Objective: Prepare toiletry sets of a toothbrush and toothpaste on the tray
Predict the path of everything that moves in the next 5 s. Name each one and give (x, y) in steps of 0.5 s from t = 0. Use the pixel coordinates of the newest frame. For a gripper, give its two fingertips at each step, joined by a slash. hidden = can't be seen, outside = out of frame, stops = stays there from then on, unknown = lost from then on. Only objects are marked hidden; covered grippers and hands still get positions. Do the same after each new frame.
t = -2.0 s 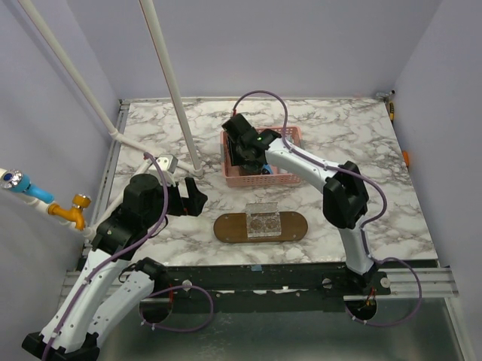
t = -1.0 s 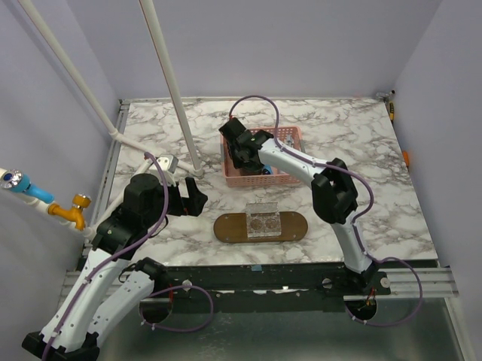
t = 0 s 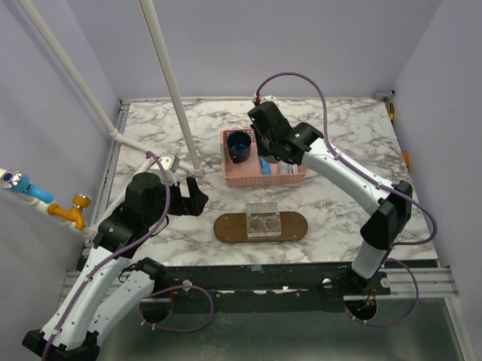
dark green mug: (273, 152) (299, 178) (304, 197) (305, 215) (302, 219) (298, 222) stops
robot's left gripper: (182, 193)/(208, 197) (182, 193)/(208, 197) (182, 193)/(208, 197) (182, 193)/(208, 197) (182, 193)/(208, 197) (182, 193)/(208, 197) (182, 193)/(208, 197) (182, 193)/(208, 197) (182, 193)/(208, 197) (186, 194)/(211, 198) (195, 192)/(219, 196)
robot's right gripper: (264, 146)/(264, 146) (291, 172)/(292, 172) (299, 199)/(300, 199) (295, 211)/(296, 211) (289, 216)/(289, 216) (285, 221)/(286, 220) (285, 221)/(285, 221) (283, 222)/(286, 221) (283, 220)/(287, 219) (284, 210)/(290, 209) (290, 204)/(298, 203)

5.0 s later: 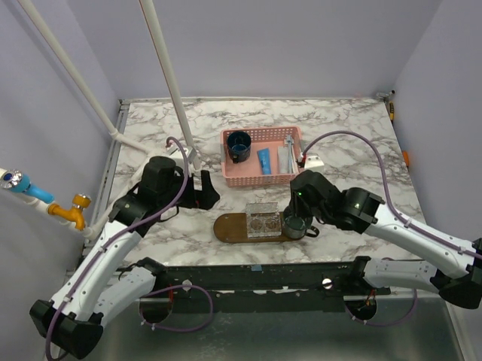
robot's left gripper: (195, 192)/(219, 196) (214, 178)/(238, 182) (229, 146)/(257, 148) (222, 126)/(246, 120) (227, 123)/(251, 117) (234, 122)/(259, 119) (237, 132)/(260, 130) (243, 141)/(259, 137) (248, 144)/(258, 140) (250, 144)/(253, 143) (247, 142)/(247, 142)
robot's right gripper: (290, 204)/(299, 203) (293, 203)/(302, 201) (293, 200)/(304, 198) (298, 199)/(311, 197) (298, 201)/(311, 199) (297, 199)/(310, 197) (295, 200)/(308, 197) (292, 202)/(305, 199) (290, 203)/(303, 201) (287, 204)/(300, 201) (286, 206)/(298, 203)

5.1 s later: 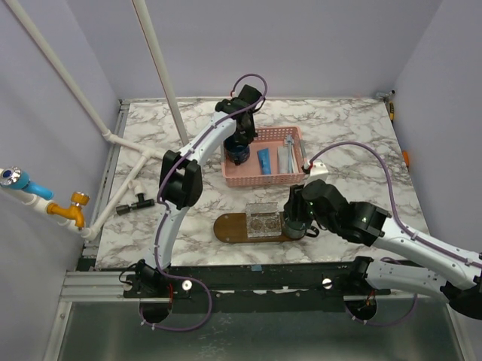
dark blue mug: (238, 149) (237, 141) (237, 131) (222, 168) (218, 195) (218, 213) (223, 219) (227, 224) stops
robot's left gripper: (246, 142)/(246, 142) (246, 134)/(246, 134) (245, 125)/(245, 125) (233, 163)/(233, 163) (222, 198)/(222, 198) (230, 211)/(230, 211) (239, 219)/(239, 219) (241, 222)/(241, 222) stops

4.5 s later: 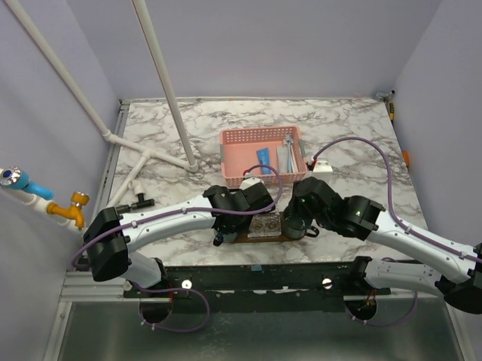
white toothpaste tube with red cap: (283, 161) (283, 161) (283, 161) (283, 161) (283, 161) hidden (283, 161) (283, 161) (283, 161) (283, 161) (283, 150)
robot's left gripper: (240, 226)/(240, 226) (242, 225)/(242, 225) (240, 223)/(243, 224) (238, 216)/(243, 218) (227, 201)/(240, 205) (197, 183)/(218, 188) (187, 185)/(216, 191) stops
robot's right gripper: (290, 203)/(303, 203) (290, 203)/(303, 203) (289, 203)/(304, 203) (288, 202)/(302, 201) (275, 189)/(290, 188) (266, 162)/(281, 161) (273, 152)/(286, 152) (275, 158)/(288, 159) (277, 163)/(289, 163) (280, 164)/(285, 164) (279, 155)/(283, 155)

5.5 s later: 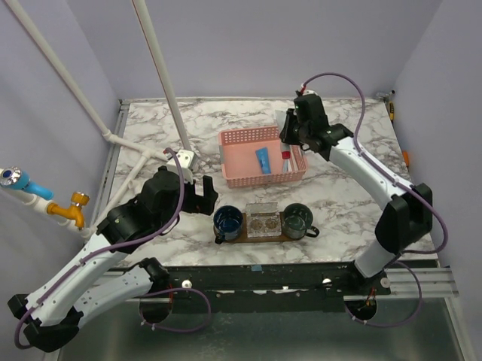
white toothpaste tube with red cap: (284, 134) (280, 151) (268, 180) (253, 208) (246, 209) (245, 207) (244, 205) (243, 205) (242, 206) (246, 206) (254, 201)
robot's left gripper: (188, 186)/(216, 193) (203, 187)/(228, 195) (222, 178)/(245, 184) (226, 180)/(250, 185) (222, 189)/(243, 194) (229, 196)/(239, 199) (235, 199)/(239, 200) (237, 200)/(237, 200) (234, 199)/(234, 199) (240, 202)/(240, 202) (252, 197)/(252, 197)
robot's right gripper: (281, 136)/(285, 137) (278, 154)/(282, 154) (264, 182)/(268, 179) (246, 206)/(250, 201) (243, 209)/(247, 203) (241, 211)/(245, 205) (241, 211)/(245, 205) (238, 214)/(249, 200) (248, 209)/(263, 195) (269, 184)/(291, 178) (286, 171)/(307, 171)

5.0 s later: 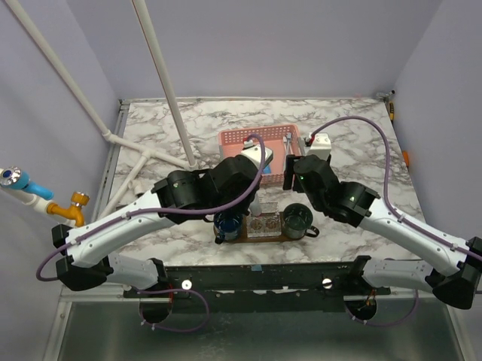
white toothpaste tube with red cap: (254, 201) (260, 200) (265, 200) hidden hidden hidden hidden hidden hidden hidden hidden
robot's left gripper: (252, 196)/(252, 196) (255, 194)/(255, 194) (256, 196)/(256, 196) (256, 198)/(256, 198) (258, 199)/(258, 199) (257, 201)/(257, 201) (256, 204)/(256, 204) stops
robot's right gripper: (286, 171)/(307, 171) (291, 178)/(312, 178) (291, 178)/(312, 178) (291, 179)/(312, 179) (290, 180)/(311, 180) (290, 183)/(311, 183) (290, 184)/(311, 184) stops

